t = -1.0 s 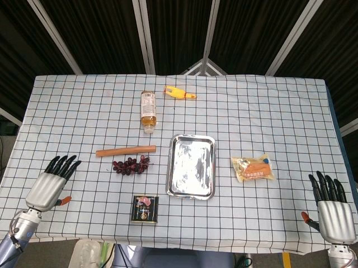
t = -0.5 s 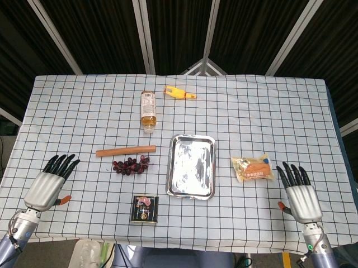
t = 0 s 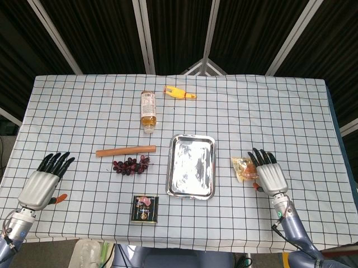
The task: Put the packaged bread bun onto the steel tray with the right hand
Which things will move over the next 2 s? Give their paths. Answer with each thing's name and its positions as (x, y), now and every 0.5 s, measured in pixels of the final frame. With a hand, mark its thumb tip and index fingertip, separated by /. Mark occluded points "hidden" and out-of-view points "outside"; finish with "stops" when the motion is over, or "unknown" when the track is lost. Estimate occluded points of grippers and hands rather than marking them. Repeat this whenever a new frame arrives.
packaged bread bun: (253, 169) (252, 169) (238, 166) (202, 164) (191, 163)
right robot hand: (254, 184)/(249, 152) (250, 178)/(246, 160) (237, 173)/(232, 156) (199, 173)/(193, 153) (191, 174)/(184, 148)

